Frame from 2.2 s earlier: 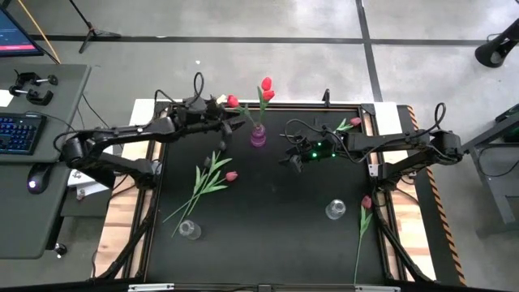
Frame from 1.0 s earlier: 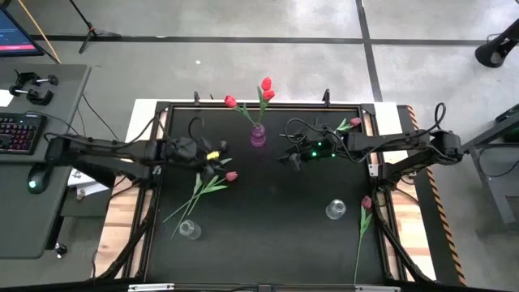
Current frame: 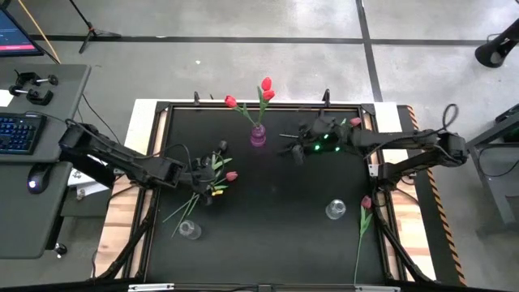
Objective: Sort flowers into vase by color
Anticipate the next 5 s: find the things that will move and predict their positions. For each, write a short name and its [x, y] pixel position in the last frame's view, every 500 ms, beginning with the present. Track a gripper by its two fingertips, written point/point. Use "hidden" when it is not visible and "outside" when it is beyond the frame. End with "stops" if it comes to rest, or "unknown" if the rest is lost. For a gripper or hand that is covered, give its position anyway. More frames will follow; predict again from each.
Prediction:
pink tulip: [362, 231] [362, 231] [362, 231] [362, 231] [362, 231] [362, 230] [370, 221] [338, 152] [329, 143] [286, 155] [243, 167]
left gripper: [206, 192]/[214, 180] [206, 192]/[214, 180] [206, 192]/[214, 180] [206, 192]/[214, 180] [206, 192]/[214, 180] [206, 192]/[214, 180] [206, 192]/[214, 180] [206, 192]/[214, 180] [208, 191]/[217, 179] [213, 182]/[219, 169] [218, 172]/[222, 159]
right gripper: [277, 154]/[285, 145] [310, 171]/[309, 157] [344, 212]/[338, 198] [366, 225]/[353, 221] [365, 222]/[356, 219] [364, 219]/[359, 218] [367, 210]/[363, 209] [340, 148]/[341, 144] [329, 140]/[331, 136] [287, 152]/[288, 148] [244, 164]/[245, 160]

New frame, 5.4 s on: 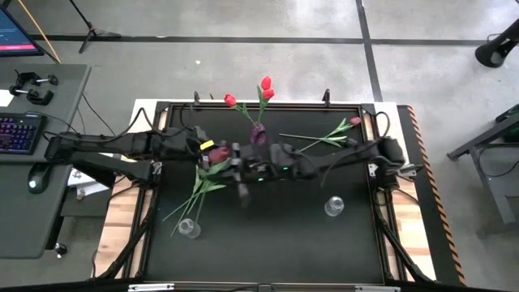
pink tulip: [208, 176] [202, 182] [197, 187] [191, 193] [192, 195] [192, 206] [187, 214] stops
left gripper: [222, 164]/[225, 151] [213, 172]/[217, 160] [203, 181]/[210, 169] [194, 190]/[202, 178] stops
right gripper: [210, 174]/[211, 170] [204, 180]/[204, 176] [197, 186]/[197, 182] [191, 192]/[191, 188] [192, 195]/[192, 191] [197, 201]/[197, 186] [208, 182]/[208, 166] [254, 186]/[258, 171] [313, 149]/[312, 135] [334, 135]/[328, 122] [341, 132]/[337, 125]

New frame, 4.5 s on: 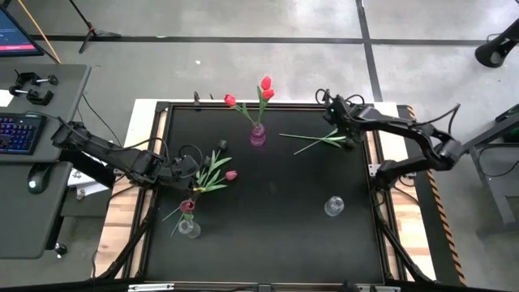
pink tulip: [331, 135] [331, 134] [330, 128] [326, 112] [319, 111] [312, 119] [296, 125] [248, 170] [210, 185] [173, 200] [170, 203]
black tulip: [323, 140] [323, 139] [322, 132] [318, 120] [309, 146] [298, 191] [296, 202] stops
left gripper: [196, 187]/[204, 175] [196, 187]/[204, 175] [196, 187]/[204, 175] [196, 187]/[204, 175] [197, 187]/[205, 175] [198, 187]/[206, 175] [208, 182]/[214, 169] [217, 168]/[212, 156] [213, 163]/[208, 151] [209, 159]/[204, 147] [209, 160]/[204, 148]
right gripper: [334, 135]/[328, 122] [341, 132]/[337, 125] [340, 123]/[337, 119] [332, 105]/[330, 102] [321, 106]/[319, 103] [311, 118]/[311, 114] [294, 125]/[295, 121] [249, 174]/[249, 170] [210, 190]/[211, 186] [172, 206]/[173, 202] [171, 205]/[171, 201]

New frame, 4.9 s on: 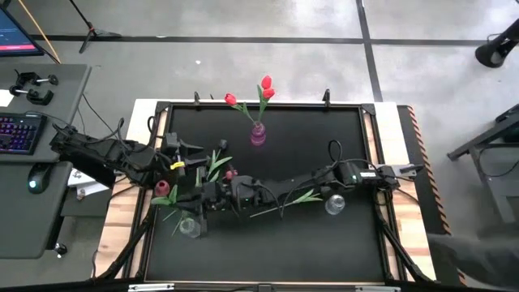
pink tulip: [189, 214] [189, 214] [187, 215] [186, 215] [183, 218] [180, 221] [176, 225] stops
pink tulip: [170, 203] [170, 203] [171, 204] [172, 206] [173, 209] [172, 212] [172, 215] stops
clear glass vase: [191, 228] [191, 228] [189, 228] [187, 228] [185, 229] [183, 231] [180, 233] stops
left gripper: [209, 160]/[204, 148] [209, 160]/[204, 148] [209, 160]/[204, 148] [209, 160]/[204, 148] [208, 161]/[204, 148] [208, 162]/[206, 150] [208, 163]/[207, 151] [213, 177]/[218, 165] [210, 186]/[211, 174] [213, 191]/[211, 179] [214, 188]/[212, 180]
right gripper: [171, 205]/[171, 201] [172, 204]/[172, 200] [172, 206]/[172, 200] [172, 210]/[173, 202] [180, 204]/[181, 194] [193, 192]/[195, 181] [206, 181]/[208, 168] [230, 174]/[233, 159] [255, 161]/[268, 148] [258, 154]/[272, 144] [259, 152]/[272, 142]

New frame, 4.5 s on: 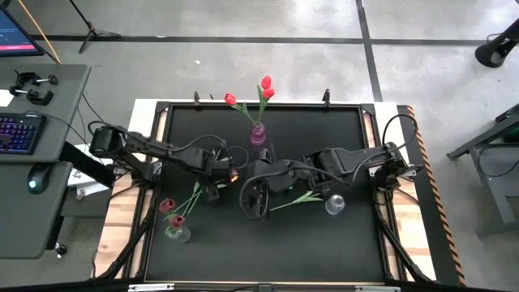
pink tulip: [203, 192] [203, 191] [203, 190] [203, 183] [190, 170] [162, 156] [109, 160] [121, 174] [148, 190] [152, 194] [151, 195]
black tulip: [194, 194] [193, 192] [192, 191] [188, 185] [183, 178] stops
left gripper: [213, 191]/[211, 179] [214, 188]/[212, 180] [215, 185]/[213, 180] [213, 178]/[211, 175] [193, 164]/[193, 160] [152, 147]/[156, 144] [99, 154]/[103, 150] [113, 169]/[117, 165] [144, 187]/[148, 184] [149, 192]/[153, 189] [148, 193]/[151, 190]
right gripper: [258, 154]/[272, 144] [259, 152]/[272, 142] [259, 149]/[273, 140] [259, 148]/[273, 140] [259, 145]/[273, 137] [259, 139]/[273, 132] [259, 137]/[274, 130] stops

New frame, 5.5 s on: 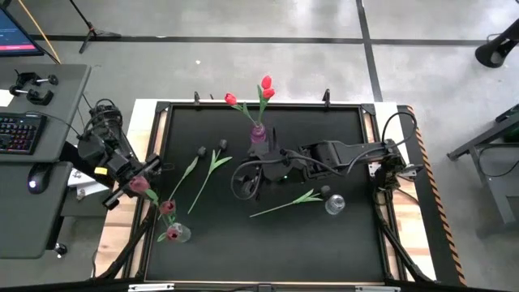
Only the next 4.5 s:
pink tulip: [150, 195] [152, 198] [153, 201] [162, 210] [171, 219] [176, 225] stops
left gripper: [147, 195]/[150, 191] [148, 197]/[151, 194] [149, 200]/[152, 196] [150, 206]/[156, 199] [150, 213]/[160, 203] [150, 201]/[161, 188] [151, 161]/[159, 146] [171, 135]/[175, 121] [219, 130]/[221, 119] [227, 122]/[226, 110]
right gripper: [260, 132]/[274, 127] [260, 132]/[274, 127] [260, 131]/[275, 127] [260, 131]/[275, 127] [260, 131]/[275, 127] [259, 132]/[273, 126] [256, 133]/[270, 124] [257, 136]/[269, 126] [264, 142]/[272, 132] [278, 148]/[294, 132]

